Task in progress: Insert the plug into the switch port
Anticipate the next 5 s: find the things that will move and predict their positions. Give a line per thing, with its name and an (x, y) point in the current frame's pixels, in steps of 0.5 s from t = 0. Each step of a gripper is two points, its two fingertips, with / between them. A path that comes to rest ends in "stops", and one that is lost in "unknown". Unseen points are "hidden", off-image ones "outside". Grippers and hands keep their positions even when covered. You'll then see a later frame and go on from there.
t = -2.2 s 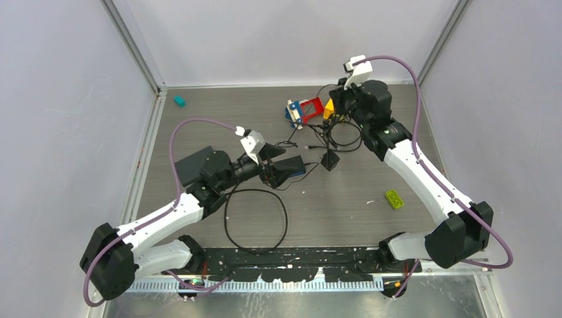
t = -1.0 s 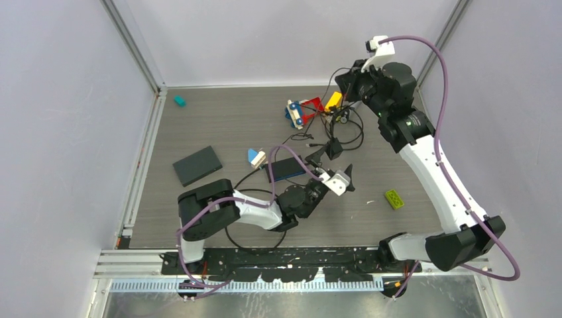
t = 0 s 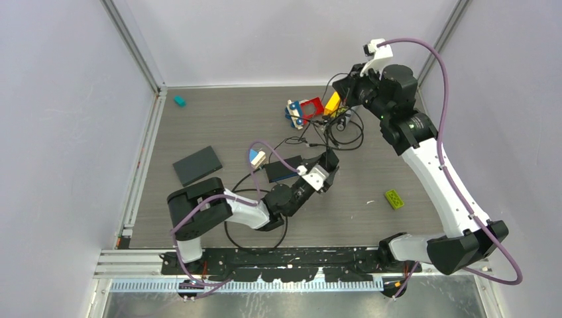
black power adapter: (329, 160) (327, 161) (325, 162) (323, 163) (321, 164) (319, 165) (317, 166) (315, 167) (313, 168) stops
robot's left gripper: (326, 154)/(339, 165) (329, 162)/(340, 172) (320, 168)/(331, 175) (308, 168)/(319, 172) (289, 171)/(310, 180) (284, 175)/(307, 187) (267, 153)/(292, 163) (289, 155)/(310, 170) (283, 150)/(301, 169) (295, 150)/(311, 168) (310, 158)/(321, 180)
robot's right gripper: (336, 83)/(336, 83) (332, 81)/(332, 81) (326, 89)/(326, 89) (317, 90)/(317, 90) (316, 92)/(316, 92) (316, 93)/(316, 93) (326, 99)/(326, 99) (335, 105)/(335, 105) (336, 116)/(336, 116) (332, 123)/(332, 123) (331, 123)/(331, 123)

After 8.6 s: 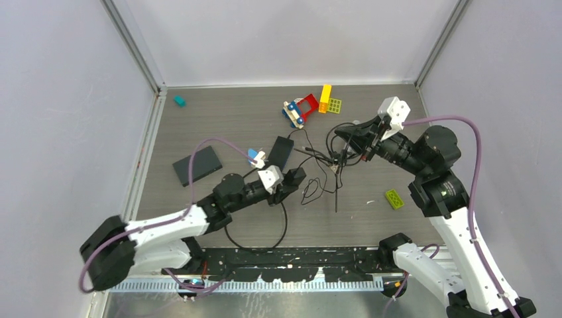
small coiled black cable: (343, 145) (345, 145) (348, 146) (350, 146) (352, 147) (354, 147) (356, 148) (358, 148) (360, 149) stops
robot's left gripper: (294, 177)/(298, 186) (279, 175)/(283, 184) (277, 158)/(282, 167) (267, 163)/(272, 171) (277, 192)/(282, 199) (295, 205)/(299, 212) (282, 200)/(288, 206) (277, 204)/(283, 209) (257, 208)/(265, 211) (242, 210)/(250, 211) (238, 211)/(246, 212)
robot's right gripper: (337, 128)/(337, 128) (335, 136)/(335, 136) (333, 150)/(333, 150) (336, 151)/(336, 151) (333, 133)/(333, 133) (325, 116)/(325, 116) (332, 126)/(332, 126) (323, 181)/(323, 181) (300, 212)/(300, 212) (304, 222)/(304, 222) (302, 229)/(312, 219)

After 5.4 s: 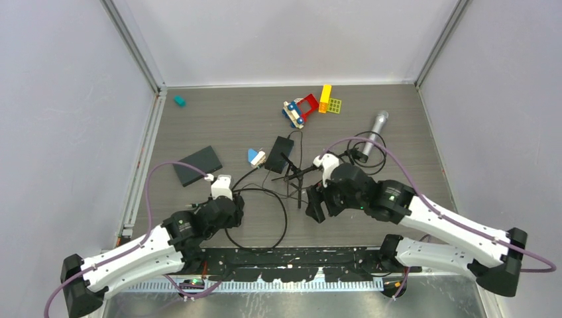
black network switch: (280, 154) (280, 156) (281, 158) (281, 160) (281, 162) (281, 164) (282, 165) (282, 167) (282, 169) stops
small coiled black cable: (366, 150) (363, 149) (360, 148) (357, 147) (354, 145) (351, 144) (348, 143) (345, 142) (342, 140) (339, 139) (336, 138)
robot's left gripper: (233, 210)/(242, 211) (233, 194)/(256, 199) (266, 182)/(287, 190) (274, 173)/(288, 178) (279, 175)/(280, 175) (273, 161)/(274, 161) (264, 198)/(264, 198) (246, 205)/(247, 205) (235, 196)/(236, 196) (219, 185)/(219, 185) (205, 184)/(228, 185)
robot's right gripper: (308, 214)/(323, 201) (320, 208)/(334, 191) (320, 194)/(338, 181) (319, 194)/(338, 182) (320, 195)/(338, 183) (318, 196)/(337, 184) (324, 184)/(345, 177) (339, 166)/(355, 175) (329, 161)/(338, 168) (348, 147)/(348, 148) (355, 138)/(356, 138)

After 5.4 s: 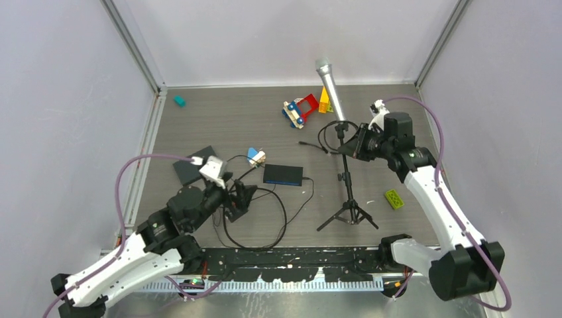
small coiled black cable: (334, 137) (334, 133) (334, 129) (334, 125) (334, 122) (333, 123) (333, 126) (333, 128) (332, 130) (332, 132) (331, 134)
silver microphone on black tripod: (342, 151) (338, 152) (334, 154) (330, 155) (325, 156) (336, 155) (349, 154) (362, 153) (374, 151) (387, 150) (400, 149)
lime green brick: (394, 199) (394, 199) (394, 199) (394, 199) (394, 199) (390, 193) (385, 187) (380, 180) (376, 174) (371, 167) (366, 160)
robot's left gripper: (234, 174)/(257, 185) (293, 151)/(311, 171) (306, 139)/(319, 154) (308, 116)/(308, 116) (308, 56)/(309, 57) (300, 48)/(301, 48) (289, 59)/(289, 60) (235, 94)/(244, 96) (211, 149)/(236, 149) (204, 180)/(228, 176) (204, 190)/(227, 184)
robot's right gripper: (340, 150)/(341, 150) (331, 157)/(331, 157) (331, 159)/(331, 159) (330, 160)/(331, 160) (322, 168)/(322, 168) (323, 172)/(324, 172) (326, 171)/(327, 171) (393, 125)/(394, 125) (400, 116)/(422, 123) (285, 179)/(303, 173) (276, 204)/(292, 201)

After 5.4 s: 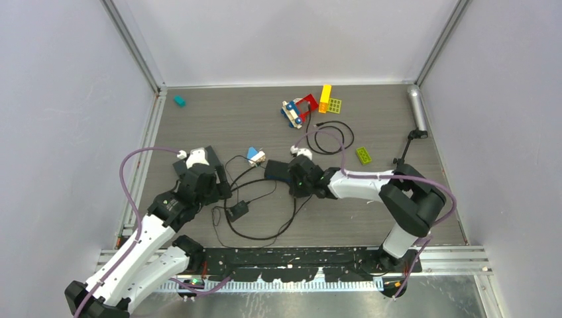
black network switch: (284, 173) (294, 157) (305, 142) (305, 142) (306, 142) (305, 147) (302, 159) (298, 170) (297, 176) stops
black power adapter: (236, 211) (260, 201) (284, 192) (284, 191) (284, 191) (285, 193) (285, 197) (285, 201) stops
thick black network cable with plug: (257, 205) (271, 193) (285, 182) (285, 182) (285, 182) (284, 186) (281, 198) (278, 210) (277, 215) stops
blue and white toy block: (256, 156) (252, 151) (249, 146) stops
robot's left gripper: (206, 191)/(228, 186) (208, 189)/(230, 184) (224, 179)/(247, 176) (228, 177)/(248, 175) (223, 171)/(241, 166) (216, 175)/(235, 168) (213, 178)/(233, 171) (212, 180)/(233, 173) (208, 178)/(229, 172) (205, 177)/(226, 172) (203, 179)/(225, 174)
robot's right gripper: (293, 192)/(293, 192) (313, 170)/(323, 167) (310, 167)/(320, 166) (295, 174)/(306, 173) (301, 159)/(314, 158) (309, 130)/(313, 130) (300, 138)/(300, 138) (285, 165)/(287, 164) (286, 153)/(292, 146) (257, 200)/(257, 187) (257, 204)/(256, 191)

